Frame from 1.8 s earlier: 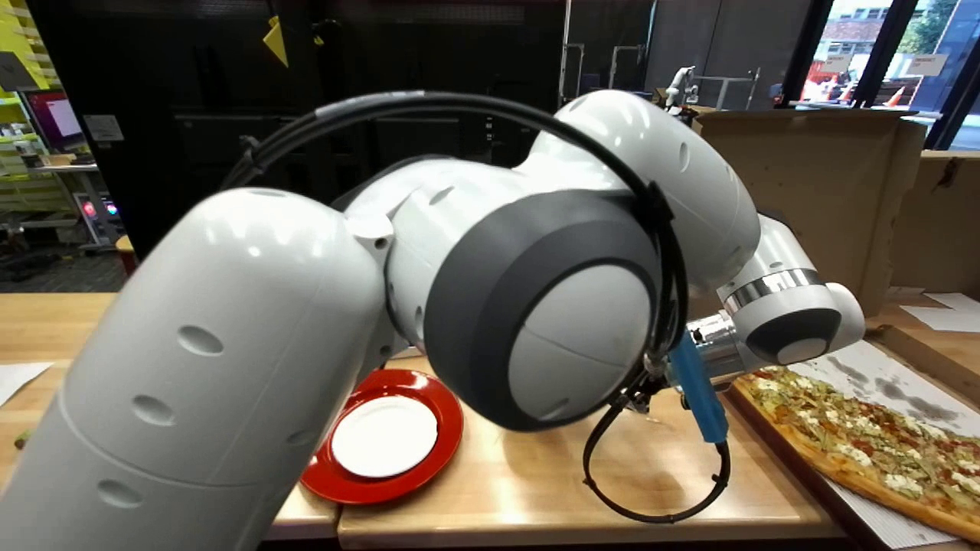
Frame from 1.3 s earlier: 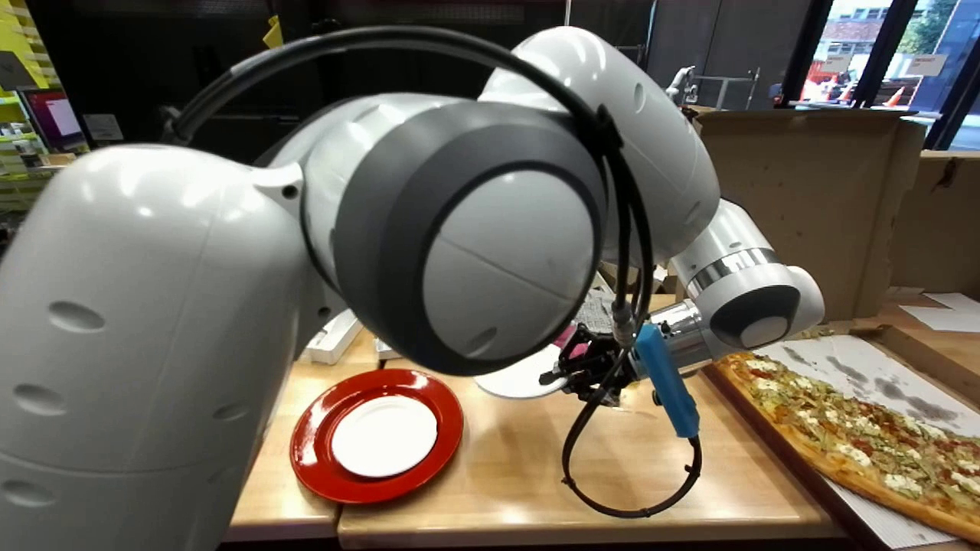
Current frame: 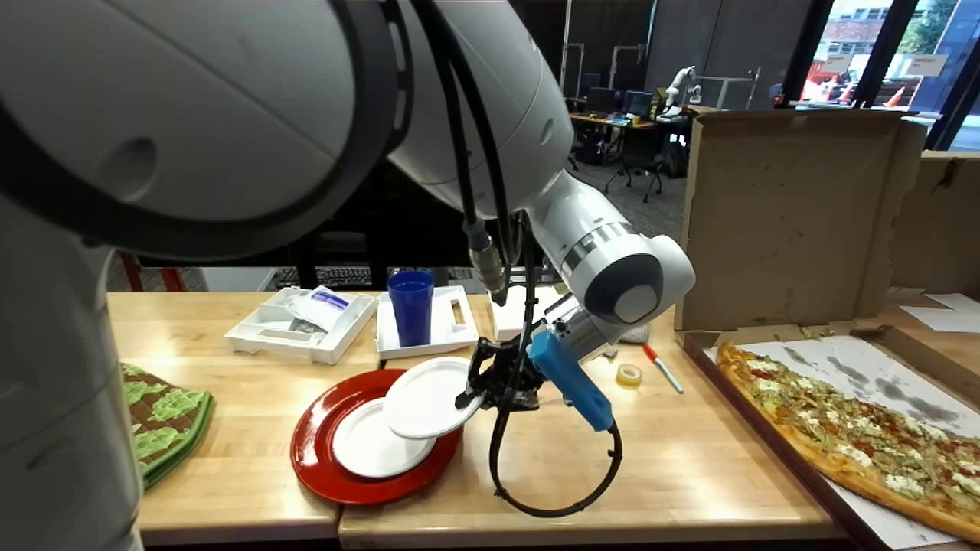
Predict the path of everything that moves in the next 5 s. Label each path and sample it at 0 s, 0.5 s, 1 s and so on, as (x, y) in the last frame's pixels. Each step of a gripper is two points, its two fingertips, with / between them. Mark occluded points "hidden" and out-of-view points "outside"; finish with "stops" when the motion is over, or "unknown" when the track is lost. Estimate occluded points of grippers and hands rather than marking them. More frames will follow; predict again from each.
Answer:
small white plate: (433, 396) (423, 424) (414, 431) (405, 435) (395, 429) (384, 424) (380, 427) (379, 431) stops
gripper: (462, 411)/(456, 406) (451, 436)/(446, 430) (439, 450)/(433, 445) (437, 448)/(430, 442) (425, 440)/(419, 435) (412, 437)/(406, 432) (409, 437)/(402, 433) (418, 440)/(393, 423) (434, 439)/(389, 409) (453, 422)/(406, 392) (511, 418)/(466, 382)

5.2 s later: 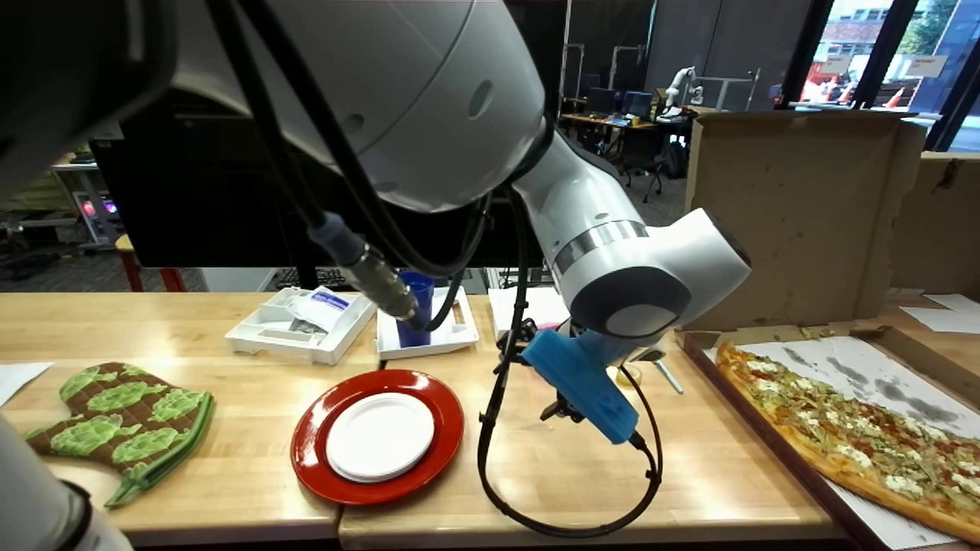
gripper: (539, 414)/(496, 373) (578, 394)/(542, 349) (603, 369)/(565, 329) (600, 369)/(563, 328) (586, 358)/(556, 315) (588, 352)/(557, 313) (601, 355)/(568, 321) (594, 336)/(567, 302) (601, 350)/(570, 317) (605, 367)/(567, 338) (590, 368)/(553, 341)

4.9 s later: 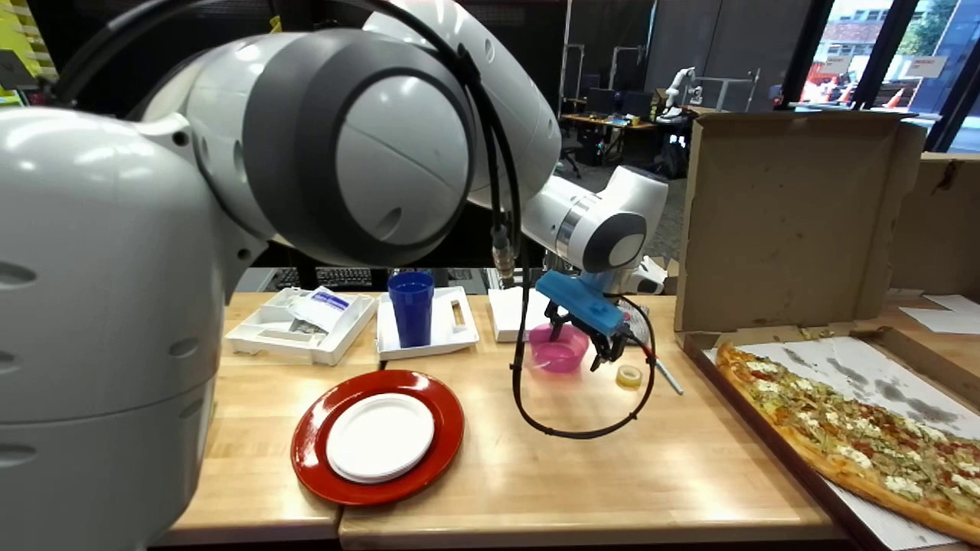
pink plastic bowl: (557, 347) (557, 347) (552, 349) (548, 351) (551, 355) (557, 363) (550, 387) (531, 398) (509, 394) (486, 386) (455, 395)
gripper: (592, 367)/(554, 341) (586, 374)/(550, 349) (575, 371)/(559, 360) (568, 363)/(567, 362) (576, 363)/(575, 362) (587, 371)/(585, 370) (583, 401)/(581, 400) (567, 409)/(565, 408) (548, 405)/(546, 404) (527, 390)/(525, 390) (497, 395)/(494, 395)

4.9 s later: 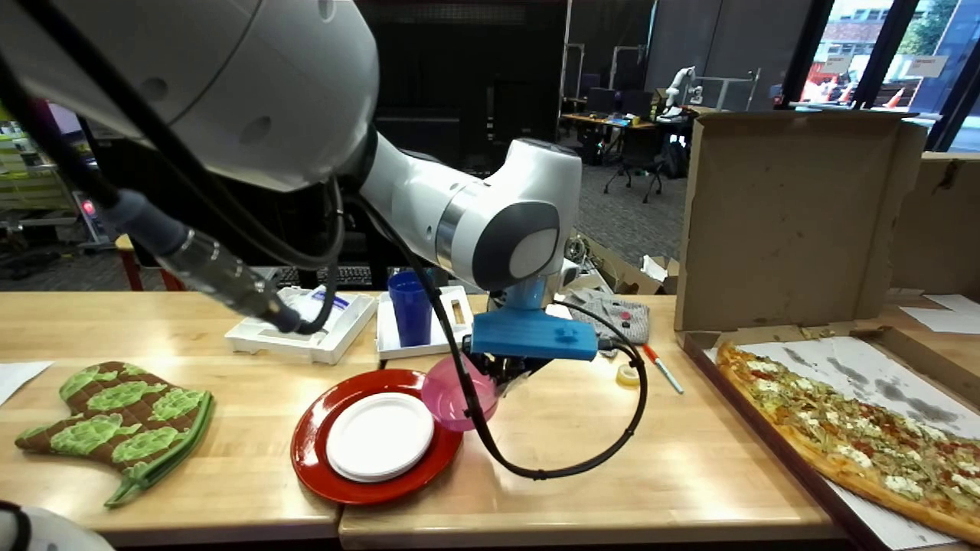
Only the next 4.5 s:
pink plastic bowl: (459, 393) (428, 403) (394, 395) (373, 409) (380, 419) stops
gripper: (501, 394)/(499, 393) (471, 401)/(469, 401) (436, 394)/(434, 394) (411, 414)/(409, 413) (419, 426)/(412, 424) (438, 428)/(402, 417) (458, 415)/(403, 397) (493, 397)/(440, 372) (514, 384)/(465, 355) (517, 382)/(468, 353)

